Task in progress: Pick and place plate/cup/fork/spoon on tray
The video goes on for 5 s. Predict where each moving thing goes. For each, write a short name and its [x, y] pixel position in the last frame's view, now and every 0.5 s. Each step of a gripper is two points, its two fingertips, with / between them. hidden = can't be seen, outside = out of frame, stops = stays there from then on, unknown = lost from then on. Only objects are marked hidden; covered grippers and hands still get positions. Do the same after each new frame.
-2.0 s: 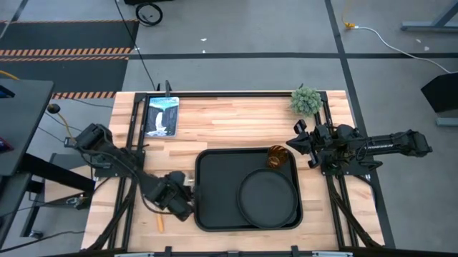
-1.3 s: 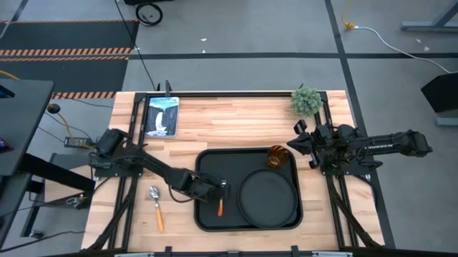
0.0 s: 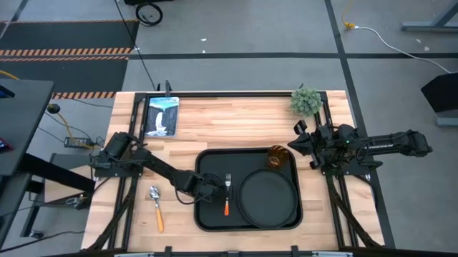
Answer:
spoon with light orange handle: [157, 208] [157, 208] [157, 208] hidden hidden [159, 207] [163, 205] [172, 202] [196, 192] [210, 192] [212, 193]
robot's left gripper: [225, 195]/[230, 195] [214, 187]/[219, 188] [183, 202]/[189, 203] [161, 221]/[167, 222] [154, 212]/[160, 212] [155, 210]/[161, 210] [160, 208]/[162, 208] [174, 201]/[176, 201] [195, 194]/[198, 194] [212, 193]/[214, 194] [211, 194]/[215, 194]

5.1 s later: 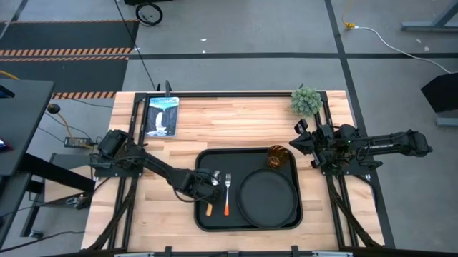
robot's left gripper: [211, 194]/[215, 194] [212, 181]/[216, 183] [238, 154]/[239, 160] [236, 137]/[237, 144] [228, 136]/[228, 143] [220, 154]/[219, 160] [193, 151]/[192, 158] [186, 152]/[184, 158] [182, 161]/[180, 167] [174, 168]/[171, 174] [174, 168]/[171, 173]
robot's right gripper: [290, 143]/[290, 143] [296, 145]/[296, 144] [294, 143]/[294, 142] [294, 131]/[294, 131] [300, 125]/[300, 125] [294, 124]/[294, 124] stops

